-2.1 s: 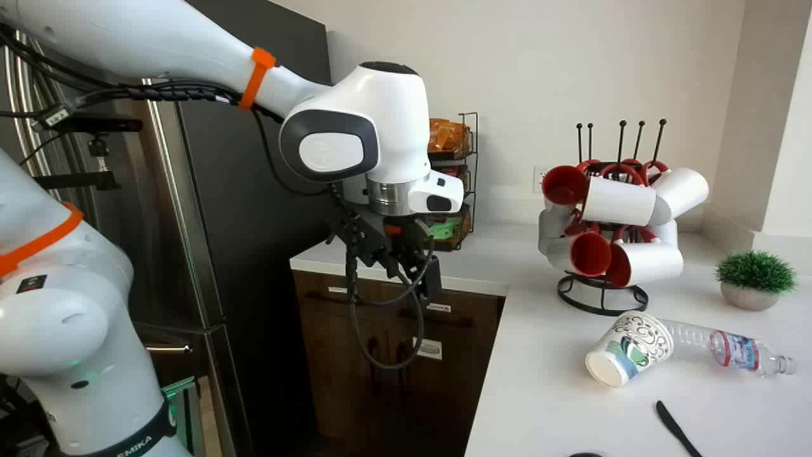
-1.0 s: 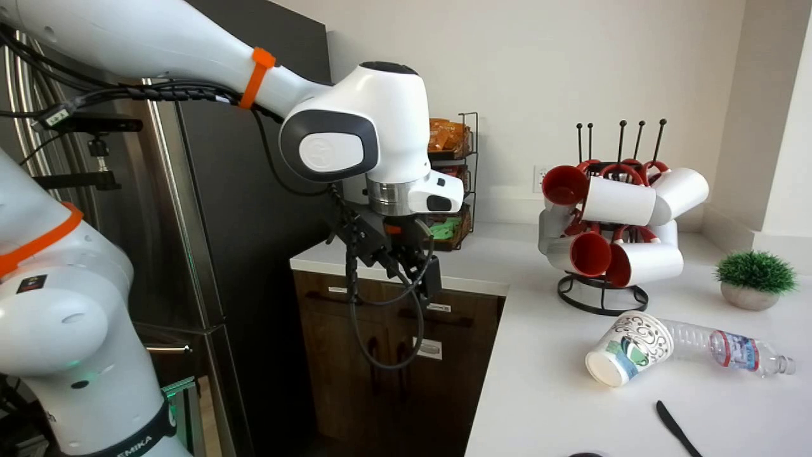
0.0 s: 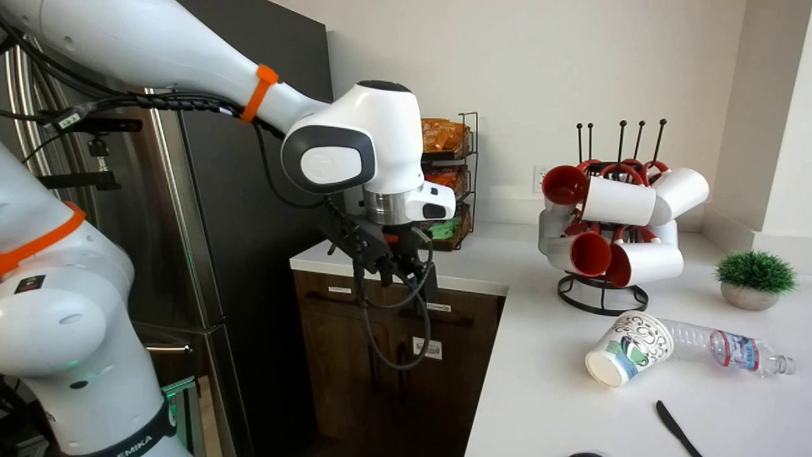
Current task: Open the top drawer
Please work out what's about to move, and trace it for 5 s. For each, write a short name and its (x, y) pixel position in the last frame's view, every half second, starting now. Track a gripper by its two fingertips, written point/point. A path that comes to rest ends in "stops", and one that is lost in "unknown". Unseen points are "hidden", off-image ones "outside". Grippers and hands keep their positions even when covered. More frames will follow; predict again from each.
gripper: (419, 312)/(388, 288) (420, 324)/(386, 314) (431, 312)/(397, 309) (433, 331)/(394, 338) (419, 328)/(384, 343) (420, 344)/(386, 358) (440, 357)/(407, 370) (443, 354)/(410, 368) (465, 348)/(433, 364) (474, 364)/(442, 380) (474, 378)/(442, 393)

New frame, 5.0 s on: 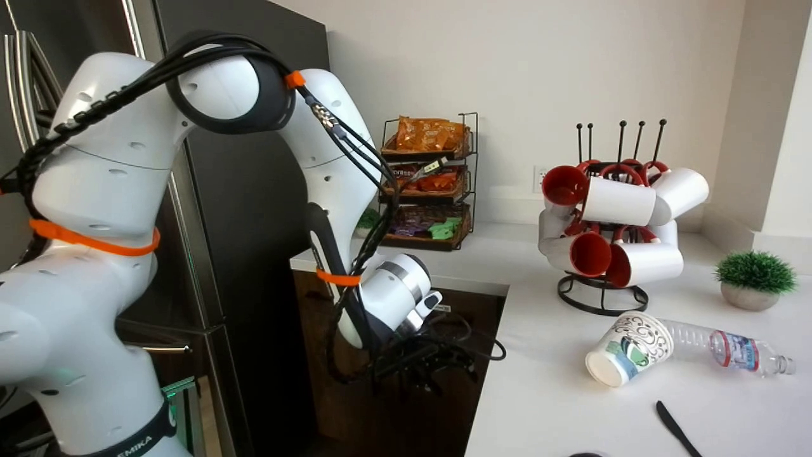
gripper: (474, 378)/(442, 393) (479, 385)/(447, 401) (480, 391)/(447, 407) (476, 392)/(442, 407) (435, 417)/(397, 423) (462, 378)/(428, 389) (485, 366)/(454, 384) (484, 387)/(453, 405) (484, 405)/(451, 422) (464, 408)/(429, 416) (448, 391)/(413, 397)

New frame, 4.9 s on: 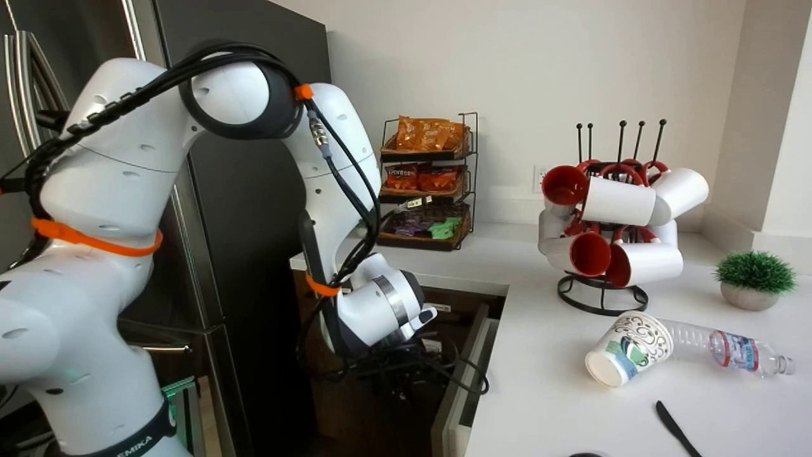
gripper: (450, 399)/(415, 405) (439, 367)/(405, 376) (450, 332)/(419, 340) (486, 321)/(471, 325) (488, 330)/(484, 331) (471, 348)/(471, 348) (465, 354)/(464, 354) (468, 367)/(467, 367) stops

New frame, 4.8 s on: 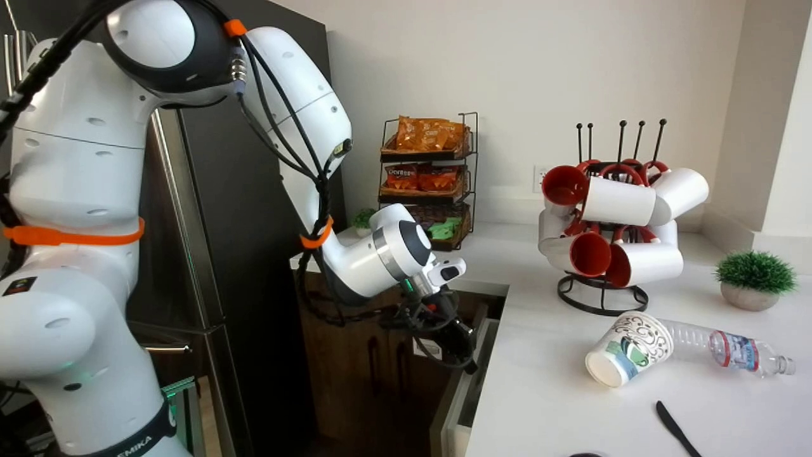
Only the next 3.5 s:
white drawer with dark wood front: (469, 383) (458, 383) (445, 383) (429, 380) (422, 380) stops
gripper: (472, 370)/(472, 370) (457, 367)/(457, 367) (427, 361)/(427, 361) (392, 354)/(392, 354) (376, 349)/(376, 349) (339, 339)/(338, 339) (409, 310)/(388, 308) (466, 258)/(431, 261)

